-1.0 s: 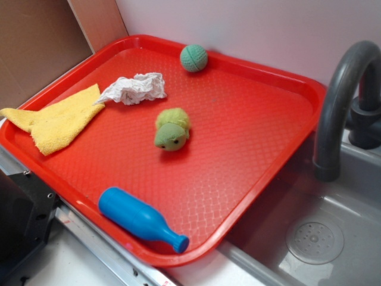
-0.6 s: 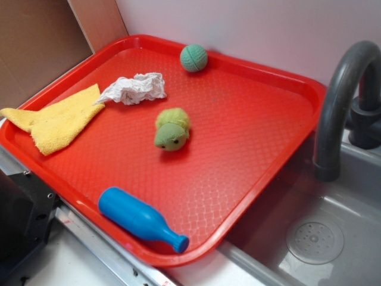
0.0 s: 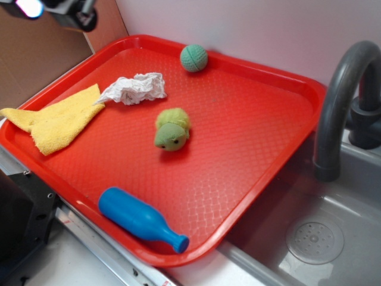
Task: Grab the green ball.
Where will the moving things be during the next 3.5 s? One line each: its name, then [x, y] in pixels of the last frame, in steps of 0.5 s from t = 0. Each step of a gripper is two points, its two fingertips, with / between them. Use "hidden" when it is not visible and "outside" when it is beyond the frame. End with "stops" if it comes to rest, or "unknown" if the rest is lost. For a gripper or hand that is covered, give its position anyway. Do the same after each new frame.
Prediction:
green textured ball: [193, 58] [193, 58] [193, 58] [193, 58] [191, 58] [189, 58] [170, 32] [112, 0]
robot's right gripper: [46, 23]/[86, 33] [119, 26]/[154, 37] [150, 44]/[179, 55] [172, 54]/[200, 65] [188, 67]/[213, 78] [193, 70]/[211, 78] [165, 42]/[184, 48] [107, 17]/[124, 16]

